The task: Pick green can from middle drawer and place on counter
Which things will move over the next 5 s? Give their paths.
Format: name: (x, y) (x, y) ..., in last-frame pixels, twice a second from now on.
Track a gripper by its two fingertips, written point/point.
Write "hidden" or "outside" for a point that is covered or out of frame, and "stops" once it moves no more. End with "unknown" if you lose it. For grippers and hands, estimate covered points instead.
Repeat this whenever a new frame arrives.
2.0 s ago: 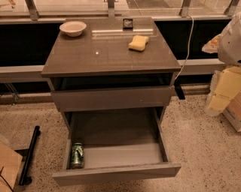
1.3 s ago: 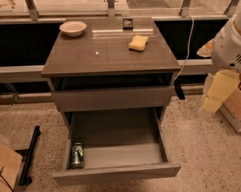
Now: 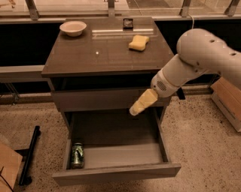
robot gripper: (132, 113)/(156, 89) (130, 114)/(155, 92) (121, 117)/(149, 99) (111, 123)/(141, 109) (105, 127)/(136, 115) (102, 129)/(134, 118) (94, 133)/(128, 124) (90, 136)/(124, 131) (88, 137)/(122, 134) (85, 138)/(119, 137) (81, 140)/(115, 140)

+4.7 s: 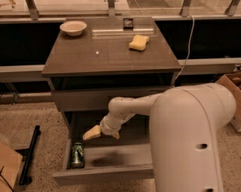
green can: (77, 156) (77, 156) (77, 156) (77, 156) (77, 156) (77, 156) (78, 156) (81, 157) (89, 158) (91, 158) (93, 159)
robot gripper: (84, 138)/(118, 138) (80, 141)/(114, 141) (77, 143)/(111, 143) (74, 145)/(108, 145) (73, 147)/(107, 148) (72, 149)/(106, 150) (73, 151)/(105, 151) (76, 154)/(103, 153) (83, 155)/(101, 154) (86, 155)/(101, 154) (88, 154)/(101, 154)

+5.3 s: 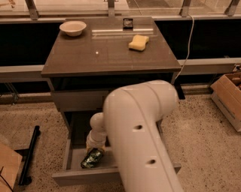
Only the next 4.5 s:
green can: (93, 158) (89, 155) (96, 149) (113, 142) (130, 135) (139, 110) (145, 82) (140, 61) (130, 46) (146, 101)
robot gripper: (88, 152)/(103, 152) (86, 145)/(100, 147) (95, 137)/(107, 140) (112, 129)/(124, 132) (128, 121)/(140, 124) (136, 96)/(148, 99) (140, 67)/(153, 71) (134, 45)/(148, 48) (123, 30)/(136, 32) (123, 30)/(130, 31)

